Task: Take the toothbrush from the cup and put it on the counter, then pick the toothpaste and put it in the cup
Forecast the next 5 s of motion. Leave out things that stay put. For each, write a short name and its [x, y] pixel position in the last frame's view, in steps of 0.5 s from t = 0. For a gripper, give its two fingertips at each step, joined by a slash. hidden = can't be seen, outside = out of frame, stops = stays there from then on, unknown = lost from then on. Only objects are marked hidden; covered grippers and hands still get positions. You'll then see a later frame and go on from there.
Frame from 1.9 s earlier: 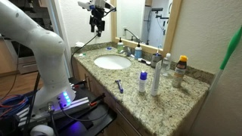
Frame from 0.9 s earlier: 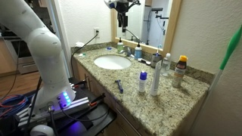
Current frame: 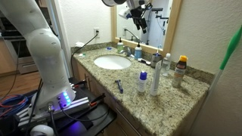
gripper: [145, 32]/[139, 30] [147, 33]/[141, 31] [153, 42]/[146, 41] [157, 45]/[150, 44] [159, 47]/[153, 46] [159, 49]/[152, 48] [161, 50]/[154, 49] [159, 50]/[155, 49] [162, 52]/[161, 52] [162, 53]/[162, 53] [161, 46]/[160, 45]

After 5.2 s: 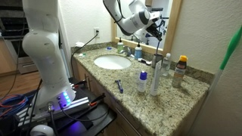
blue and white toothbrush: [158, 47] [142, 46] [128, 47] [131, 52] [137, 63] [139, 67] [143, 74] stops
gripper: [160, 40]/[160, 40] [141, 40]/[141, 40] [133, 44]/[133, 43] [136, 48]/[136, 48] [144, 61]/[144, 60] [146, 67]/[146, 66] [149, 76]/[151, 73] [148, 53]/[149, 47] [146, 54]/[147, 47] [141, 54]/[144, 48] [140, 60]/[144, 55]

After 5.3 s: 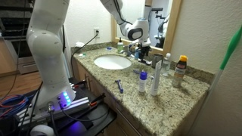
purple and white toothpaste tube: [144, 62] [144, 62] [146, 61] [146, 57] [146, 49] [152, 45] [159, 45] [165, 46] [167, 48] [165, 49] [165, 50]
gripper: [142, 61]/[147, 56] [145, 63]/[149, 60] [148, 62]/[149, 61] [149, 59]/[149, 59] [147, 50]/[147, 50] [154, 43]/[154, 43] [160, 44]/[160, 43] [170, 46]/[170, 46] [169, 49]/[169, 48] stops

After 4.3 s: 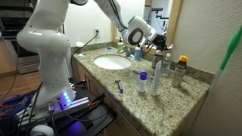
purple and white toothpaste tube: [165, 49] [165, 50] [165, 51] [166, 52] [169, 63] [171, 71] stops
gripper: [167, 48]/[167, 48] [169, 50]/[169, 49] [168, 50]/[168, 50] [168, 52]/[168, 50] [167, 51]/[167, 46] [163, 55]/[163, 52] [155, 53]/[157, 47] [148, 50]/[154, 44] [148, 52]/[154, 46] [150, 56]/[157, 51] [153, 60]/[159, 56]

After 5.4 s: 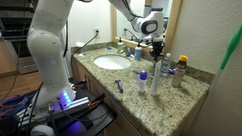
metal cup: [158, 61] [153, 60] [145, 59] stops
gripper: [155, 60]/[158, 58] [150, 60]/[151, 59] [142, 59]/[143, 59] [143, 60]/[144, 60] [142, 62]/[146, 60] [144, 54]/[150, 50] [156, 49]/[164, 45] [158, 54]/[168, 50] [162, 58]/[172, 55] [163, 63]/[172, 60] [165, 63]/[172, 61]

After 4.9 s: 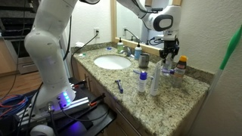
clear plastic bottle: [167, 65] [172, 67] [174, 73] stops
gripper: [165, 63]/[172, 61] [169, 64]/[177, 62] [171, 70]/[180, 69] [168, 67]/[180, 65] [172, 58]/[184, 55] [167, 49]/[175, 43] [165, 53]/[172, 49] [168, 62]/[174, 57] [169, 65]/[175, 60] [170, 71]/[175, 66] [171, 73]/[175, 68]

